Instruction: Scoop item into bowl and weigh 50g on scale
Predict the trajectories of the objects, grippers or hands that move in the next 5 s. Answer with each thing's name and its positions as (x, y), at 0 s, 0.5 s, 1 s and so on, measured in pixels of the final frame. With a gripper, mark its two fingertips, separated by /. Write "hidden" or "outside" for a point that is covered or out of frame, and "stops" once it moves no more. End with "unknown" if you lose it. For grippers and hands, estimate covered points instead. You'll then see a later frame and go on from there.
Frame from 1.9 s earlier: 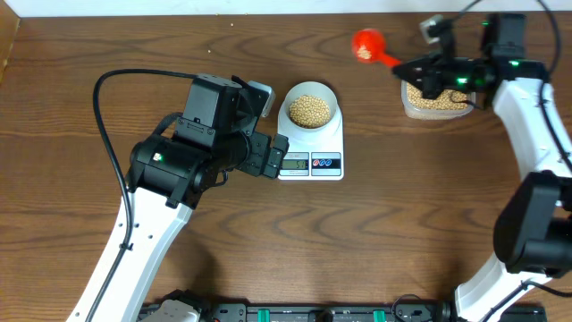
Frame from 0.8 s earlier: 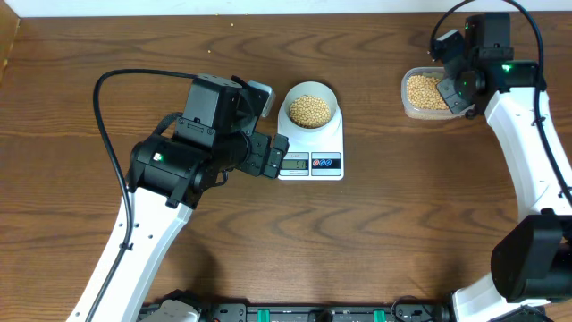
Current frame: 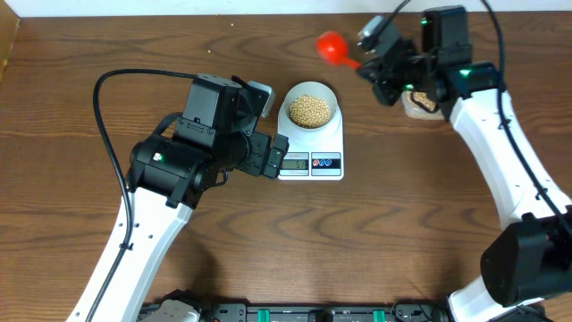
red plastic scoop: (340, 53) (317, 92) (323, 97) (323, 98) (323, 103) (322, 105) (320, 103) (319, 101) (329, 92) (355, 76) (371, 67)
robot's right gripper: (354, 73)/(354, 73) (339, 104)/(339, 104) (342, 106)/(342, 106) (340, 107)/(340, 107) (340, 113)/(340, 113) (336, 119)/(336, 119) (333, 119)/(333, 119) (338, 112)/(338, 112) (351, 101)/(351, 101) (376, 89)/(376, 89) (394, 84)/(394, 84)

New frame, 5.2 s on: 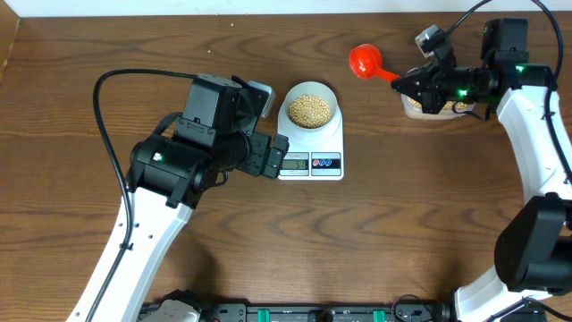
red plastic scoop: (374, 66) (349, 80) (324, 95) (322, 97) (322, 99) (315, 106) (314, 106) (318, 101) (319, 97) (321, 92) (319, 91)
robot's right gripper: (392, 84)/(392, 84) (352, 97)/(352, 97) (336, 108)/(336, 108) (339, 107)/(339, 107) (334, 110)/(334, 110) (329, 118)/(329, 118) (329, 118)/(329, 118) (335, 111)/(335, 111) (334, 109)/(334, 109) (340, 104)/(340, 104) (337, 104)/(337, 104)

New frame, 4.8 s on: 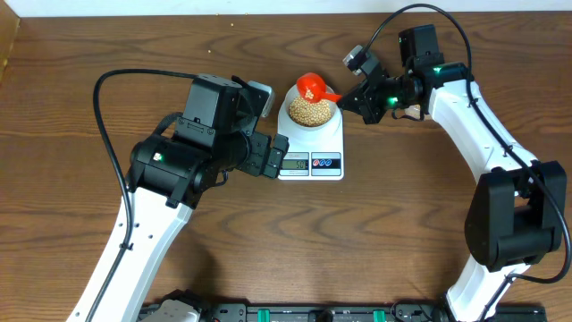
red plastic scoop: (320, 90) (316, 91) (342, 70) (403, 58) (451, 71) (454, 77) (459, 82) (453, 83) (447, 98) (444, 103) (443, 103)
robot's right gripper: (338, 103)/(338, 103) (337, 103)/(337, 103) (361, 87)/(361, 87) (424, 75)/(424, 75) (464, 90)/(464, 90) (461, 94)/(461, 94) (469, 97)/(469, 97) (451, 98)/(451, 98) (436, 103)/(455, 114) (432, 81)/(463, 109) (442, 70)/(477, 91)

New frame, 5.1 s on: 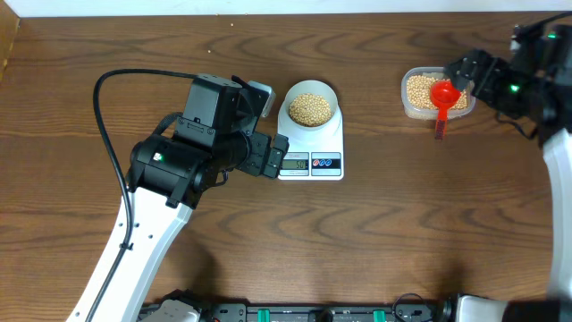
robot's left gripper: (242, 128)/(286, 147) (242, 128)/(286, 147) (242, 128)/(286, 147) (242, 129)/(286, 147) (242, 128)/(286, 147) (242, 128)/(286, 147) (242, 128)/(286, 147) (242, 128)/(286, 147) (242, 128)/(286, 147) (191, 72)/(244, 85) (144, 124)/(198, 127)
robot's right gripper: (449, 66)/(486, 85) (462, 74)/(509, 86) (493, 87)/(553, 97) (466, 141)/(519, 147) (451, 170)/(501, 175) (449, 177)/(498, 182) stops

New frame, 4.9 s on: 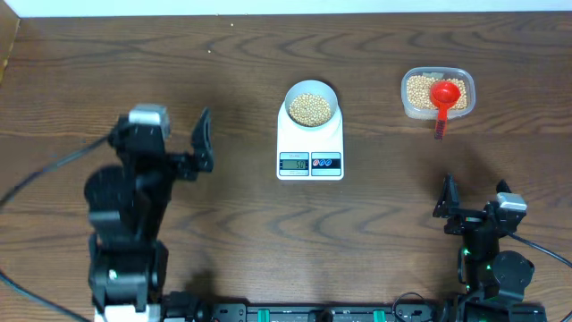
robot's left gripper: (150, 110)/(204, 116) (137, 161)/(189, 160) (136, 187)/(184, 179) stops

